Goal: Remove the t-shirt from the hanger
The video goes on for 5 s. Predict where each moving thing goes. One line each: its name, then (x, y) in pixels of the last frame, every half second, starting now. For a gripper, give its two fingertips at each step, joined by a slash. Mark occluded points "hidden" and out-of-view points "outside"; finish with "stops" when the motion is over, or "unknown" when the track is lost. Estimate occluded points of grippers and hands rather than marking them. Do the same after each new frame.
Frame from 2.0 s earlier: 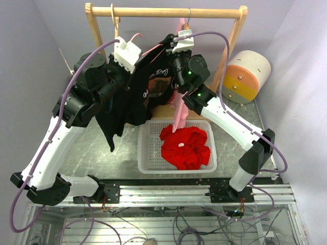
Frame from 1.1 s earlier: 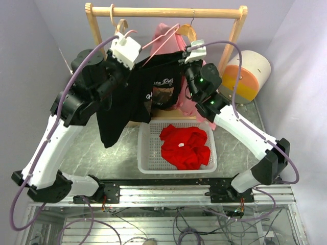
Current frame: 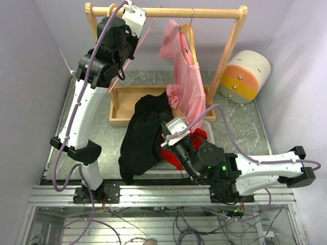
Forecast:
black t-shirt: (146, 135) (146, 136) (150, 137) (166, 131) (209, 113) (221, 122) (200, 122) (165, 120) (152, 129) (159, 140) (165, 143)
pink wire hanger: (134, 42) (134, 37) (139, 47) (141, 49) (142, 50) (140, 49) (139, 49) (141, 50) (142, 51) (142, 50) (144, 48)
robot's left gripper: (130, 41)/(130, 41) (131, 32)/(131, 32) (140, 42)/(140, 42) (136, 43)/(136, 43) (130, 41)/(130, 41) (131, 39)/(131, 39) (132, 40)/(132, 40) (134, 40)/(134, 40) (134, 42)/(134, 42) (135, 41)/(135, 41) (138, 39)/(138, 39)
robot's right gripper: (161, 121)/(161, 120) (164, 122)/(165, 122) (173, 115)/(174, 115) (193, 90)/(194, 90) (242, 42)/(243, 42) (289, 24)/(289, 24) (218, 50)/(219, 50) (162, 52)/(162, 52) (156, 84)/(157, 84) (173, 114)/(174, 114) (189, 133)/(189, 133)

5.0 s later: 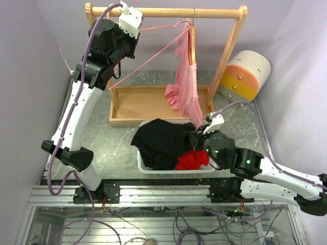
pink t-shirt: (186, 79) (186, 77) (187, 77) (188, 77) (188, 77) (188, 77) (188, 77) (188, 78) (189, 79) (184, 67) (181, 69)
pink wire hanger: (144, 48) (144, 47) (139, 49) (136, 51) (136, 51) (136, 51) (138, 51) (138, 51) (139, 51) (134, 51) (137, 51)
wooden hanger with metal hook: (192, 49) (191, 48) (191, 48) (191, 48) (191, 48) (191, 48) (191, 48) (191, 48) (191, 48) (186, 44) (183, 44)
robot's left gripper: (138, 39)/(138, 39) (137, 37)/(137, 37) (131, 46)/(135, 47) (128, 44)/(145, 52) (175, 49)/(190, 62) (193, 44)/(211, 56) (187, 36)/(206, 44) (181, 31)/(199, 37) (187, 37)/(201, 43) (187, 41)/(187, 41) (184, 40)/(184, 40)
robot's right gripper: (189, 132)/(189, 132) (177, 143)/(194, 139) (176, 141)/(194, 136) (178, 136)/(196, 130) (200, 122)/(218, 119) (204, 120)/(223, 118) (202, 125)/(220, 122) (196, 126)/(214, 122) (192, 127)/(210, 123) stops

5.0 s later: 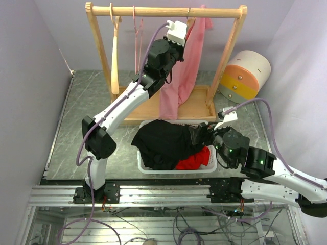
pink t-shirt: (181, 69) (177, 68) (169, 74) (163, 87) (163, 94) (162, 96) (162, 98) (161, 99) (159, 102) (164, 100) (165, 100)
wooden hanger with metal hook: (183, 44) (176, 43) (169, 50) (165, 64) (168, 77) (168, 79) (168, 82) (167, 85) stops
robot's left gripper: (184, 40)/(184, 40) (177, 38)/(177, 38) (168, 44)/(169, 44) (167, 63)/(167, 64) (170, 72)/(171, 72) (172, 74)/(172, 74) (173, 77)/(173, 77) (168, 79)/(168, 79) (162, 87)/(162, 87) (162, 88)/(162, 88) (163, 91)/(163, 91)
robot's right gripper: (190, 126)/(208, 122) (191, 125)/(209, 121) (196, 117)/(217, 115) (204, 89)/(226, 91) (194, 68)/(209, 69) (185, 66)/(197, 66) (178, 69)/(186, 69) (193, 69)/(193, 70) (208, 65)/(209, 65) (212, 63)/(213, 63) (215, 66)/(215, 66)

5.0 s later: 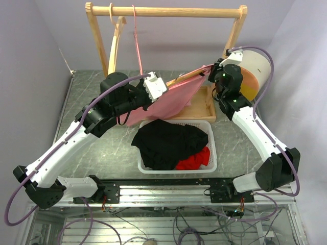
pink t-shirt: (165, 100) (165, 100) (171, 96) (170, 99) (156, 111) (168, 114) (206, 110) (232, 116) (221, 104) (217, 95) (219, 90)
wooden hanger with metal hook: (167, 87) (168, 89) (174, 88) (175, 83) (165, 61) (164, 55) (160, 43) (157, 40) (158, 42) (156, 50) (156, 53)
robot's left gripper: (163, 90)/(163, 91) (163, 93)/(163, 93) (165, 94)/(165, 94) (165, 86)/(166, 87) (159, 67)/(160, 67) (165, 62)/(166, 62) (160, 40)/(160, 40) (158, 37)/(158, 38) (159, 40)/(159, 40) (147, 43)/(161, 49) (139, 37)/(157, 45)
robot's right gripper: (215, 66)/(215, 66) (214, 69)/(215, 69) (222, 63)/(223, 63) (223, 76)/(223, 76) (184, 91)/(185, 91) (196, 91)/(196, 91) (242, 64)/(243, 64) (237, 57)/(238, 57) (242, 34)/(243, 34) (245, 15)/(246, 15) (250, 7)/(251, 6)

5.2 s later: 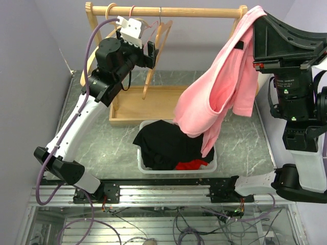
pink t-shirt: (221, 89) (211, 108) (181, 128) (183, 140) (182, 145) (181, 148) stops
robot's left gripper: (140, 42)/(158, 49) (137, 42)/(155, 51) (137, 44)/(154, 54) (141, 46)/(157, 57) (144, 44)/(159, 55) (143, 37)/(158, 48) (138, 50)/(153, 60) (128, 58)/(144, 66) (130, 61)/(145, 67) (122, 64)/(132, 67) (91, 74)/(102, 71)
robot's right gripper: (259, 8)/(259, 8) (227, 33)/(228, 32) (180, 77)/(180, 76) (205, 101)/(205, 100) (197, 122)/(199, 122) (191, 126)/(196, 125) (182, 146)/(184, 146) (182, 125)/(201, 122) (230, 116)/(248, 125) (242, 115)/(256, 127) (247, 112)/(260, 126)

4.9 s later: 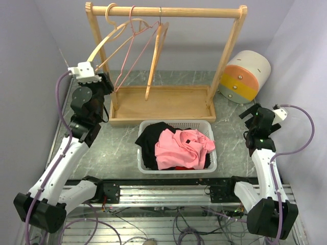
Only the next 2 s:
pink wire hanger: (134, 52) (132, 54) (127, 50) (135, 52) (132, 51)
beige curved hanger: (112, 44) (108, 43) (113, 46) (113, 49) (119, 49)
robot's left gripper: (96, 73)/(106, 72) (59, 79)/(69, 73) (54, 99)/(62, 92) (64, 105)/(70, 99) unknown
robot's right gripper: (247, 112)/(260, 126) (246, 114)/(258, 128) (238, 116)/(251, 130) (239, 117)/(252, 131) unknown

